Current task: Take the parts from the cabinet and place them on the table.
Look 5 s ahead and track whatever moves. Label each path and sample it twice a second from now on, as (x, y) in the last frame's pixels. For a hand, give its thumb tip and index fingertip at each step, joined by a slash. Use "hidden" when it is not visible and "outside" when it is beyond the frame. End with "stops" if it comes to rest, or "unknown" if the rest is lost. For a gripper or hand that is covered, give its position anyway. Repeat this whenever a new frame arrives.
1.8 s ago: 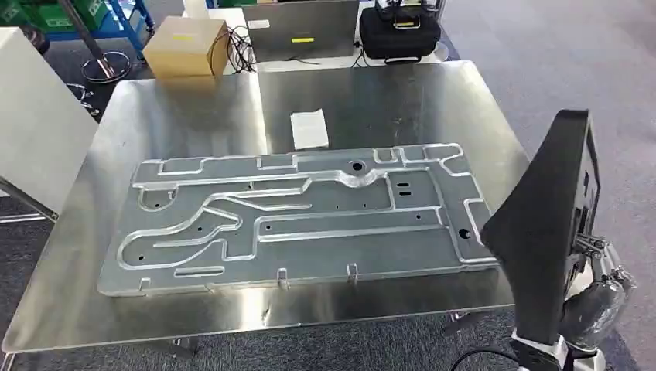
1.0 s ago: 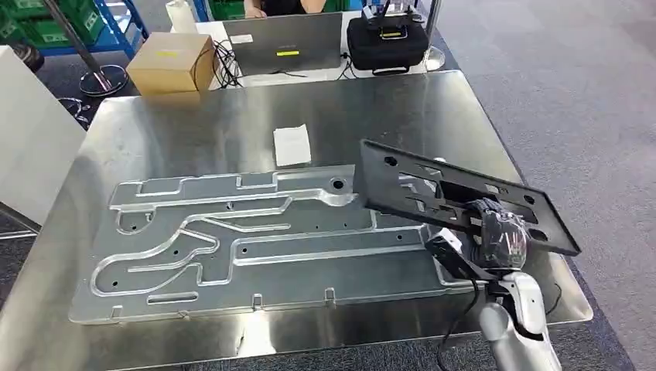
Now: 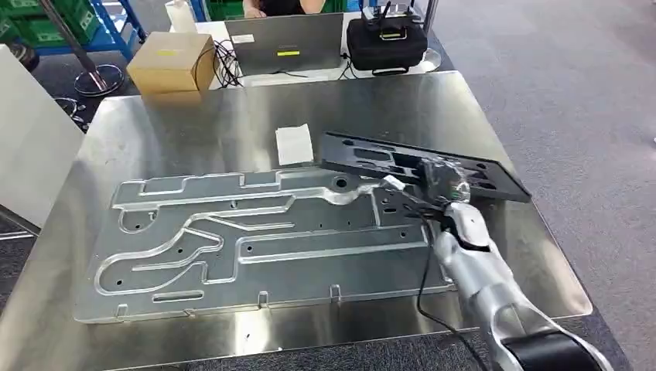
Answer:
black plastic license plate holder: (422, 167) (388, 162) (353, 158) (329, 166) (305, 176) (282, 185) (273, 196) (275, 201) stops
right robot hand: (418, 182)/(421, 162) (383, 177)/(383, 156) (348, 171)/(344, 150) (327, 180)/(323, 157) (306, 189)/(303, 166) (285, 196)/(281, 171) (278, 205)/(274, 181) (276, 207)/(273, 180) (267, 205)/(268, 165) (251, 197)/(244, 143) (235, 188)/(220, 122)

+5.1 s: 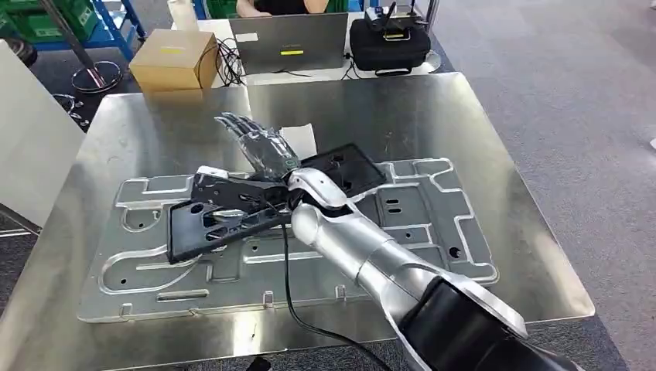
black plastic license plate holder: (274, 202) (274, 203) (277, 203) (270, 200) (276, 182) (283, 157) (298, 129) (303, 102) (309, 79) (307, 69) (307, 65)
right robot hand: (232, 187)/(215, 118) (233, 189)/(213, 120) (255, 223)/(245, 142) (305, 261)/(300, 165) (319, 271)/(310, 171) (321, 270)/(313, 174) (316, 272)/(310, 178) (312, 274)/(307, 184) (374, 291)/(388, 255) outside outside

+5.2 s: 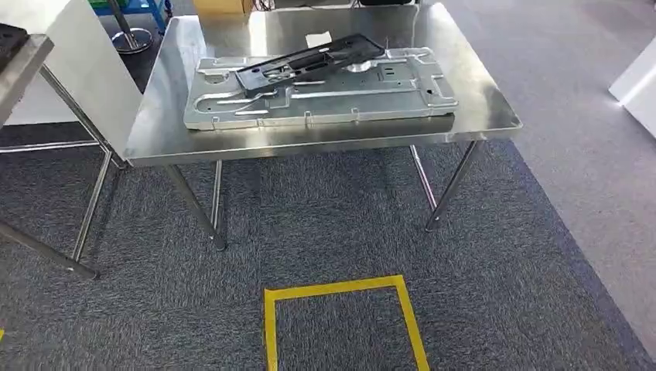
black plastic license plate holder: (309, 64) (300, 61) (297, 45) (293, 28) (288, 13) (278, 8) (269, 2) hidden hidden hidden (490, 3)

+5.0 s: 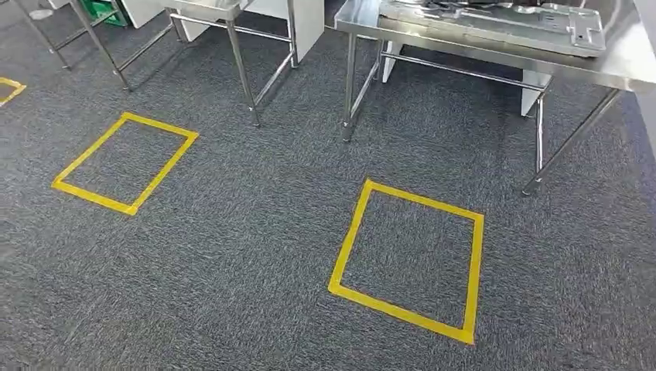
black plastic license plate holder: (490, 3) (562, 15) (622, 33) (649, 51) hidden hidden hidden hidden hidden hidden hidden

